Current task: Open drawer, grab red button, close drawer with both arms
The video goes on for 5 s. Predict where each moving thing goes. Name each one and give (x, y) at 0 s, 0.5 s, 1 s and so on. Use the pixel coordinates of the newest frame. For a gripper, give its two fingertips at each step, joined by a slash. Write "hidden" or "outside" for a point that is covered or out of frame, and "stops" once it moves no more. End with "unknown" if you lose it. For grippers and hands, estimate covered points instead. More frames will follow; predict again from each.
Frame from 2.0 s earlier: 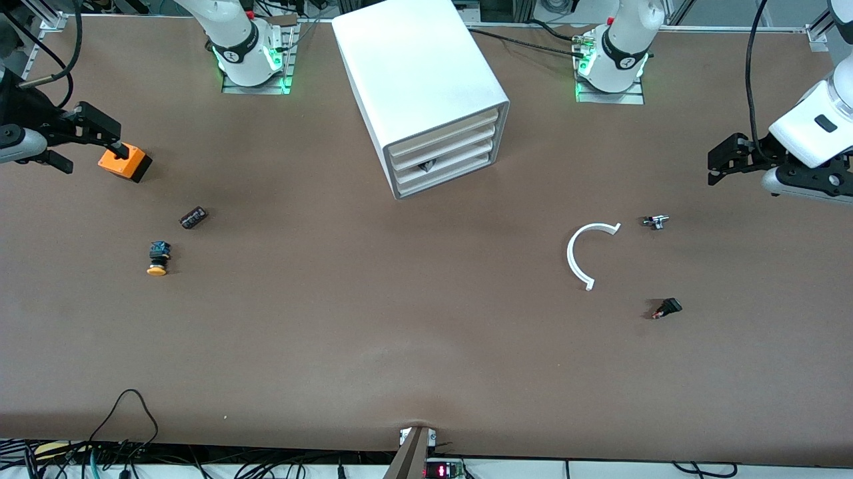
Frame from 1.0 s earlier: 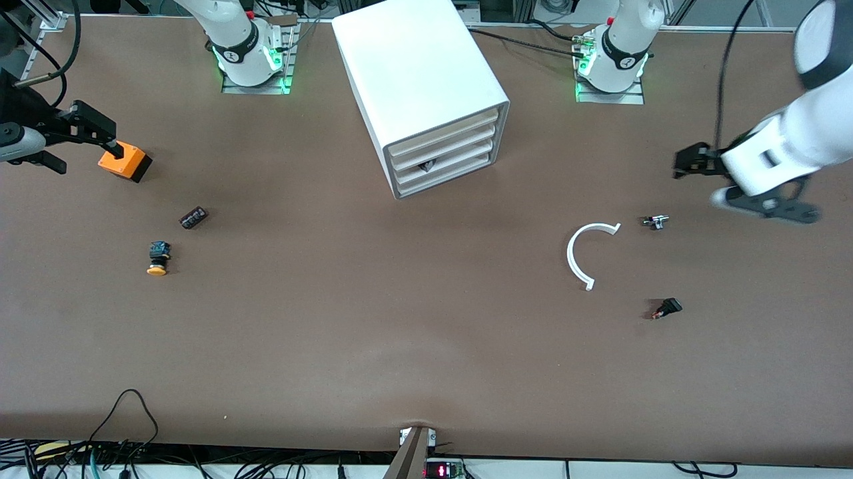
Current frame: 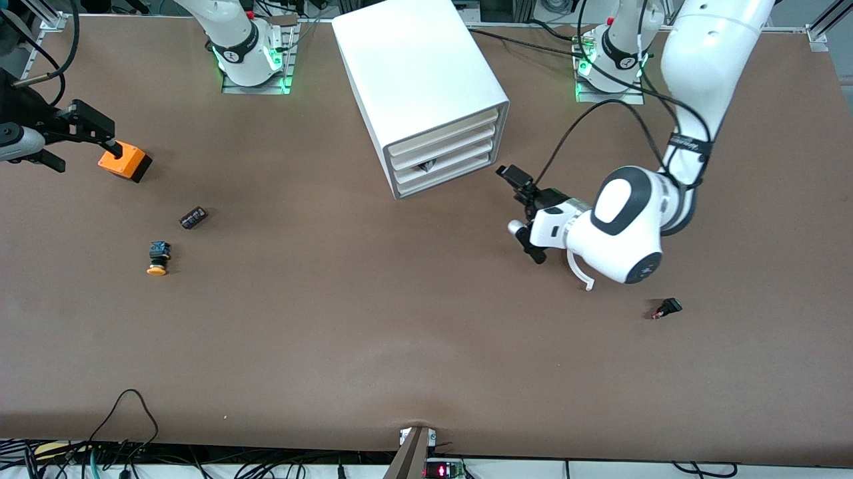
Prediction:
white drawer: (435, 128) (435, 128) (435, 128) (435, 128) (435, 128) (436, 130) (444, 146) (454, 166) (457, 173) stops
red push button: hidden hidden hidden hidden hidden hidden (437, 160) (443, 173) (446, 181) stops
robot's left gripper: (500, 169)/(516, 193) (481, 167)/(487, 192) (466, 161)/(467, 175) (455, 152)/(456, 165) (447, 142)/(448, 152) (448, 146)/(448, 150) (460, 171)/(460, 174) (475, 198)/(475, 202) (483, 208)/(484, 221) (540, 221)/(545, 252) (589, 217)/(616, 245)
robot's right gripper: (66, 167)/(119, 153) (65, 167)/(117, 153) (64, 167)/(117, 153) (68, 167)/(121, 153) (74, 168)/(126, 154) (74, 168)/(126, 154) (95, 181)/(145, 170) (160, 190)/(209, 185) (253, 205)/(299, 210) (351, 198)/(391, 214) (409, 179)/(444, 199)

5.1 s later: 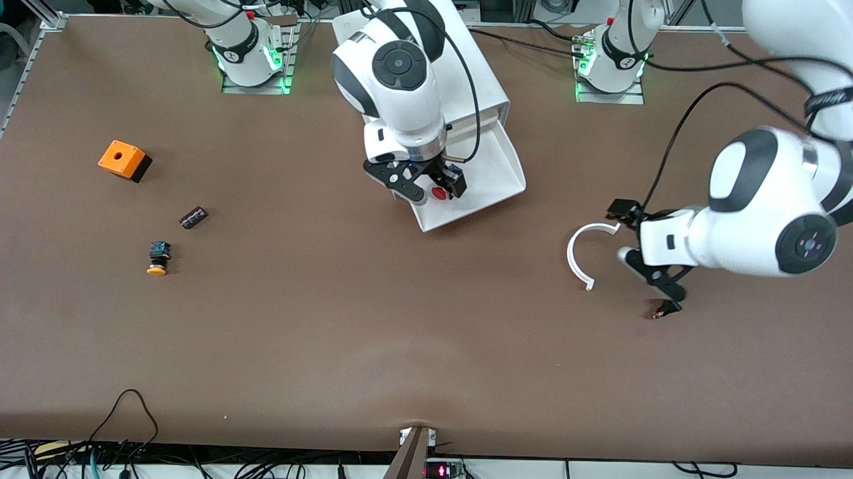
red push button: (446, 181) (446, 181) (446, 181) (447, 182) (450, 188) (441, 192) (406, 193) (358, 202) (287, 222) (224, 239) (228, 230)
robot's left gripper: (608, 215)/(641, 241) (679, 205)/(732, 222) (739, 189)/(798, 192) (719, 188)/(774, 191) (712, 189)/(765, 193) (713, 190)/(766, 193) (713, 190)/(766, 193) (715, 190)/(767, 194) (678, 210)/(724, 203) (565, 235)/(604, 226) (483, 227)/(518, 212)
robot's right gripper: (416, 174)/(450, 195) (428, 169)/(458, 191) (434, 178)/(463, 199) (438, 182)/(461, 199) (446, 190)/(456, 198) (447, 190)/(457, 198) (428, 192)/(439, 201) (341, 198)/(354, 205) (255, 224)/(269, 228) (214, 242)/(226, 243) (213, 209)/(224, 212)

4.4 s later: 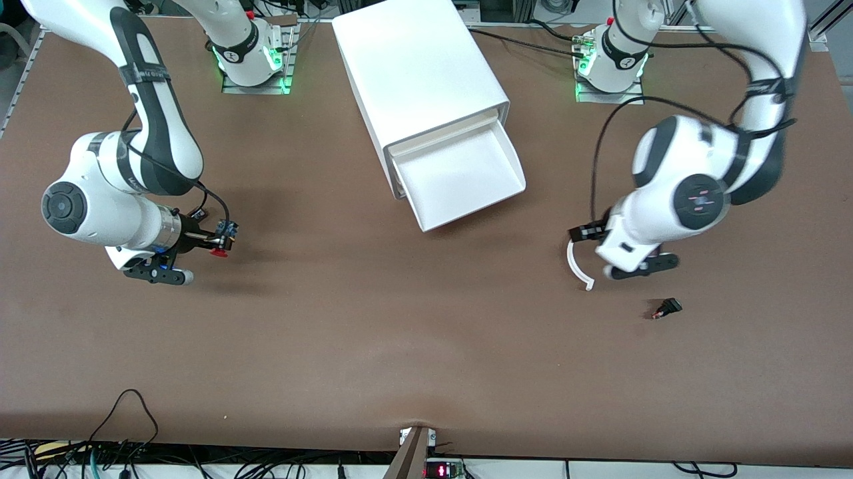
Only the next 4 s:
white drawer: (457, 173) (452, 163) (446, 153) (440, 140) (435, 128) stops
red push button: (224, 239) (227, 231) (231, 222) stops
robot's left gripper: (574, 235)/(613, 226) (486, 228)/(522, 212) (462, 222)/(496, 208) (432, 190)/(466, 178) (430, 175)/(464, 165) (453, 192)/(489, 181) (549, 228)/(593, 221) (670, 231)/(720, 235) (726, 181)/(782, 184)
robot's right gripper: (215, 243)/(227, 245) (213, 213)/(225, 216) (201, 197)/(224, 202) (154, 189)/(191, 194) (82, 166)/(132, 160) (72, 162)/(125, 152) stops

